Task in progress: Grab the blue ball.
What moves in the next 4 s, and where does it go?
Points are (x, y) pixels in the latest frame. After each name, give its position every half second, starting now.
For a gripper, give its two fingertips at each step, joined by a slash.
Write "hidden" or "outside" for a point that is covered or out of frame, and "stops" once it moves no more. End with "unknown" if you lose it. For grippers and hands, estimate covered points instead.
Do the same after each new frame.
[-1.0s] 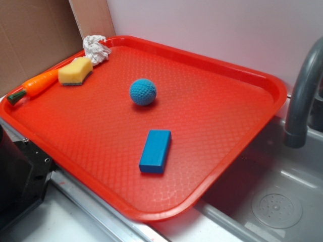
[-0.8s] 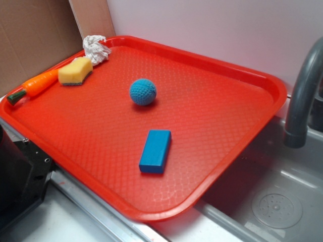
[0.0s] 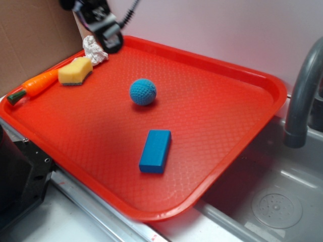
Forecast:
blue crocheted ball: (143, 92) (143, 92) (143, 92) (143, 92) (144, 93) (131, 82) (108, 64) (86, 49) (70, 47)
robot's right gripper: (100, 30)/(116, 45) (111, 34)/(127, 51) (135, 58)/(150, 76) (140, 71)/(153, 90) (145, 83)/(154, 104) (152, 95)/(159, 109) (137, 69)/(145, 80) (88, 50)/(104, 57) (73, 51)/(91, 56)

